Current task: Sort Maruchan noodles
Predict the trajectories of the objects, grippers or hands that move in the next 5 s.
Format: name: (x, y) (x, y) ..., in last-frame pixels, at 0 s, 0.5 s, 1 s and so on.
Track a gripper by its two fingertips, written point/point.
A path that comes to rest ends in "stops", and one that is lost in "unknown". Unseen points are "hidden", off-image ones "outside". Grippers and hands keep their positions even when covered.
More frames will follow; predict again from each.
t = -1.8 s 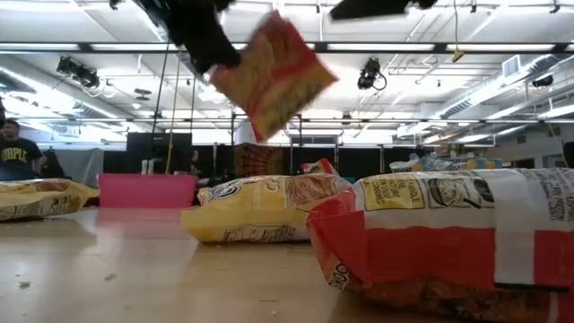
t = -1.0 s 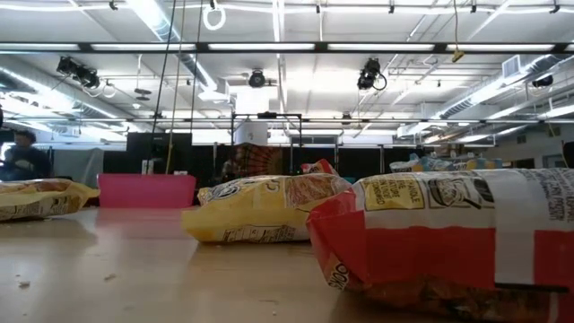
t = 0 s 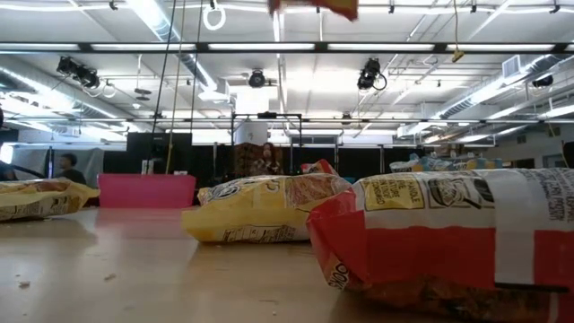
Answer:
red ramen packet: (313, 1) (307, 56) (310, 131) (340, 158) (370, 144) (374, 142) (367, 162) (346, 174) (357, 175) (376, 175) (376, 175)
red ramen packet: (319, 178) (319, 178) (324, 181) (357, 182) (383, 178) (390, 174) (391, 174) (375, 174) (379, 174) (392, 174) (393, 174)
robot's left gripper: outside (198, 15)/outside (176, 50)/(171, 40) (162, 49)/(154, 39) (178, 40)/(175, 33) (197, 47)/(194, 43) (195, 47)/(191, 41) stops
robot's right gripper: outside (293, 52)/(303, 57) (279, 132)/(289, 135) (328, 156)/(339, 156) (367, 150)/(377, 147) (356, 137)/(367, 136) (358, 165)/(370, 164) (332, 180)/(344, 182) (338, 181)/(350, 183) (375, 183)/(387, 181) (370, 178)/(388, 174)

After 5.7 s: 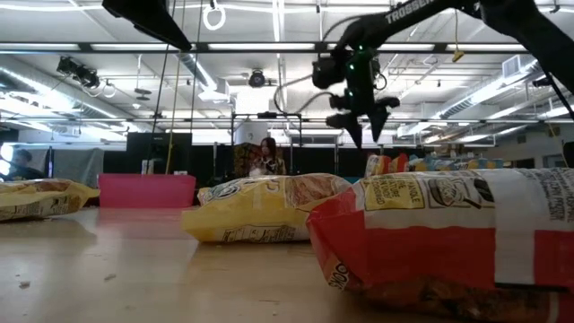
red ramen packet: (376, 175) (376, 175) (371, 175) (344, 175) (338, 175) stops
red ramen packet: (396, 174) (396, 174) (390, 174) (363, 174) (357, 174) stops
teal plastic basket: (362, 193) (362, 193) (357, 193) (332, 193) (326, 193) stops
robot's left gripper: (191, 50)/(187, 44) (185, 40)/(179, 31) (151, 21)/(131, 0) (167, 24)/(153, 6) (173, 31)/(164, 15) (187, 44)/(181, 29) (186, 44)/(179, 30) (188, 42)/(182, 28) (188, 40)/(182, 24) (196, 49)/(191, 33) (246, 77)/(245, 65)
robot's right gripper: (360, 148)/(376, 141) (323, 161)/(328, 156) (310, 183)/(322, 182) (264, 166)/(278, 171) (306, 171)/(320, 169) (321, 92)/(332, 93) (495, 131)/(502, 130) (528, 175)/(537, 166) (470, 206)/(479, 201) (432, 161)/(441, 167) (401, 178)/(415, 190)

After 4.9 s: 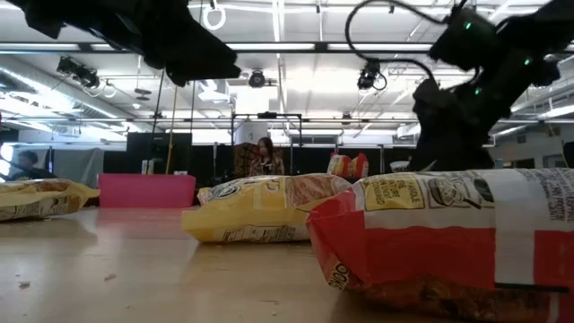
red ramen packet: hidden hidden hidden (303, 125) (317, 153) (326, 169) (326, 171) (325, 174) stops
robot's left gripper: (242, 74)/(240, 61) (224, 63)/(216, 50) (180, 59)/(173, 49) (192, 73)/(190, 70) (193, 79)/(190, 74) (207, 75)/(207, 68) (233, 108)/(237, 103) (224, 66)/(223, 51) (169, 43)/(143, 15) (146, 4)/outside (137, 25)/outside
robot's right gripper: (408, 173)/(421, 185) (396, 200)/(405, 214) (369, 194)/(369, 195) (311, 98)/(312, 98) (318, 143)/(318, 143) (326, 151)/(326, 151) (331, 150)/(333, 150) (318, 120)/(322, 119) (360, 102)/(349, 104) (424, 136)/(361, 146) outside/(554, 144)

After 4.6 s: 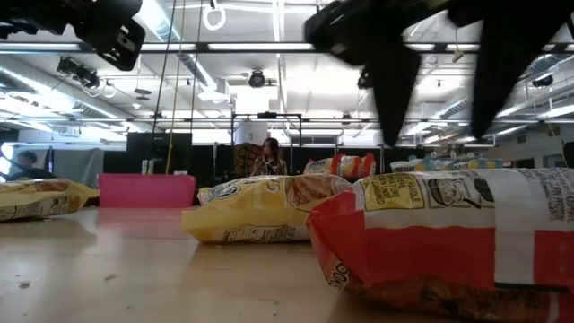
red ramen packet: (462, 244) (458, 242) (403, 232) (322, 152) (318, 71) (310, 117) (302, 164) (298, 172) stops
yellow ramen packet: (31, 199) (31, 199) (31, 199) (31, 199) (31, 199) (31, 199) (31, 199) (31, 199) (31, 199) (62, 200) (94, 200)
robot's left gripper: (141, 4)/outside (138, 26)/outside (140, 21)/outside (148, 24)/outside (144, 115)/(125, 99) (157, 122)/(150, 114) (172, 90)/(166, 81) (156, 80)/(146, 69) (16, 139)/(6, 131) (8, 185)/outside (124, 148)/(109, 149)
robot's right gripper: (486, 131)/(400, 141) outside/(559, 150) (552, 276)/(478, 215) (398, 95)/(396, 95) (317, 60)/(318, 61) (304, 121)/(305, 121) (303, 160)/(304, 161) (298, 157)/(302, 160) (298, 88)/(304, 97) (319, 28)/(321, 41) (332, 7)/(332, 23)

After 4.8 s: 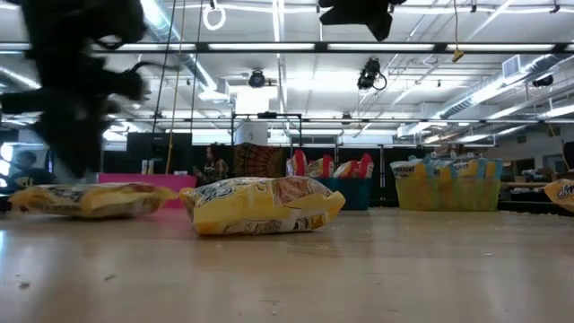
yellow ramen packet: (92, 200) (97, 200) (109, 202) (133, 172) (157, 142) (170, 138) (175, 153) (180, 161) (181, 168) hidden hidden
pink plastic basket: (146, 191) (146, 191) (146, 191) (146, 191) (146, 191) (146, 191) (146, 191) (147, 191) (151, 191) (161, 191) (171, 191)
robot's left gripper: (100, 171)/(87, 178) (104, 160)/(71, 166) (112, 192)/(66, 209) (118, 194)/(114, 197) (168, 117)/(168, 117) (170, 129)/(170, 129) (171, 143)/(171, 143) (179, 149)/(179, 149) (186, 160)/(187, 160) (191, 157)/(200, 148) (173, 156)/(186, 153)
robot's right gripper: (321, 9)/(322, 24) (361, 26)/(359, 38) (371, 46)/(370, 56) (378, 37)/(376, 49) (386, 28)/(383, 44) (400, 3)/(394, 25) outside/(404, 17) outside/(400, 19) (389, 4)/(387, 24) (375, 21)/(375, 36) (369, 29)/(371, 42)

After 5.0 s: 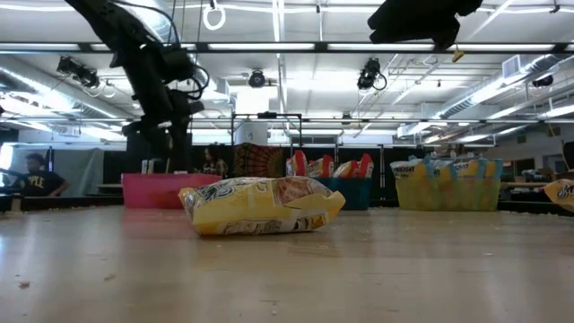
yellow ramen packet: hidden hidden hidden hidden (213, 128) (213, 155) (219, 173) (229, 180) stops
pink plastic basket: (171, 191) (171, 191) (176, 191) (179, 191) (181, 191) (182, 191) (190, 191) (199, 191) stops
robot's left gripper: (173, 156)/(186, 153) (185, 175)/(201, 176) (188, 190)/(192, 190) (197, 147)/(197, 147) (209, 116)/(209, 116) (211, 141)/(211, 141) (217, 162)/(217, 162) (223, 174)/(223, 173) (225, 168)/(232, 155) (211, 132)/(217, 122) (207, 113)/(190, 116)
robot's right gripper: (369, 29)/(371, 42) (371, 45)/(373, 56) (375, 45)/(376, 57) (380, 41)/(380, 55) (380, 39)/(380, 54) (381, 38)/(382, 53) (375, 44)/(377, 58) (341, 75)/(345, 85) (323, 80)/(326, 87) (330, 83)/(330, 88) (330, 85)/(329, 85)

